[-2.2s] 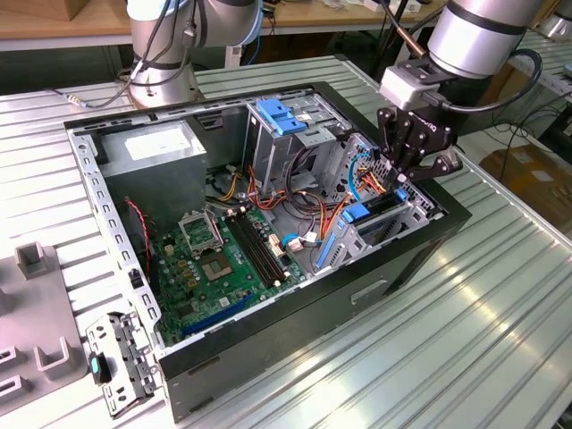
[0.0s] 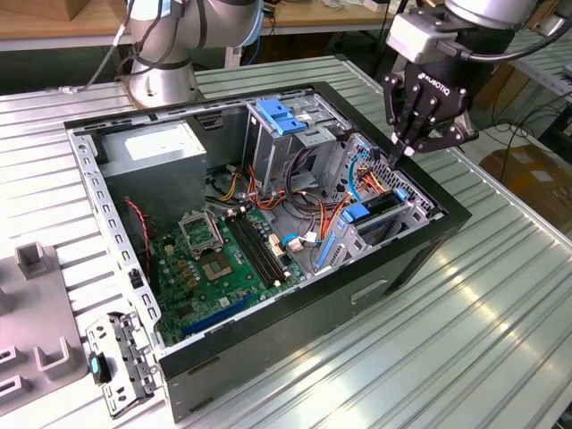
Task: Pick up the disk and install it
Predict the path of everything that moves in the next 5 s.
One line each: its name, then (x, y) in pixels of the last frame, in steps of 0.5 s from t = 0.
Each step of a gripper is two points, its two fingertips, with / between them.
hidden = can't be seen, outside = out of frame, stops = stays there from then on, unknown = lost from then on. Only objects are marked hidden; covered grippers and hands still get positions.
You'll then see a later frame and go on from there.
gripper: (398, 160)/(398, 160) (390, 152)/(391, 152) (384, 148)/(384, 148) (383, 146)/(383, 146) (376, 139)/(376, 140) (374, 142)/(381, 147) (370, 146)/(384, 155) (368, 149)/(383, 157) (374, 155)/(378, 157) stops

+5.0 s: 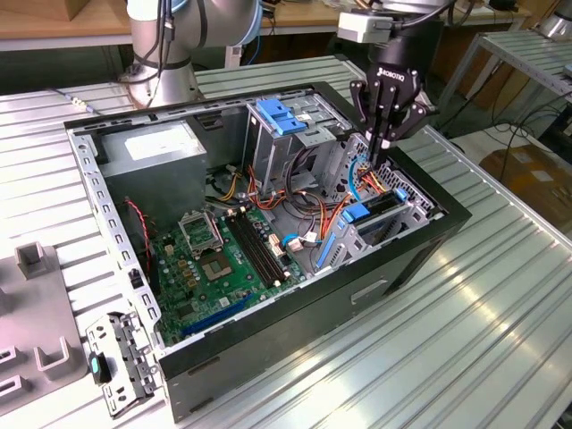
gripper: (376, 159)/(379, 161) (380, 164)/(384, 166) (378, 166)/(381, 168) (377, 167)/(380, 169) (377, 167)/(380, 169) (377, 167)/(380, 169) (378, 167)/(381, 169) (375, 166)/(379, 168) (376, 169)/(379, 171) (378, 176)/(381, 178) (378, 180)/(382, 182)

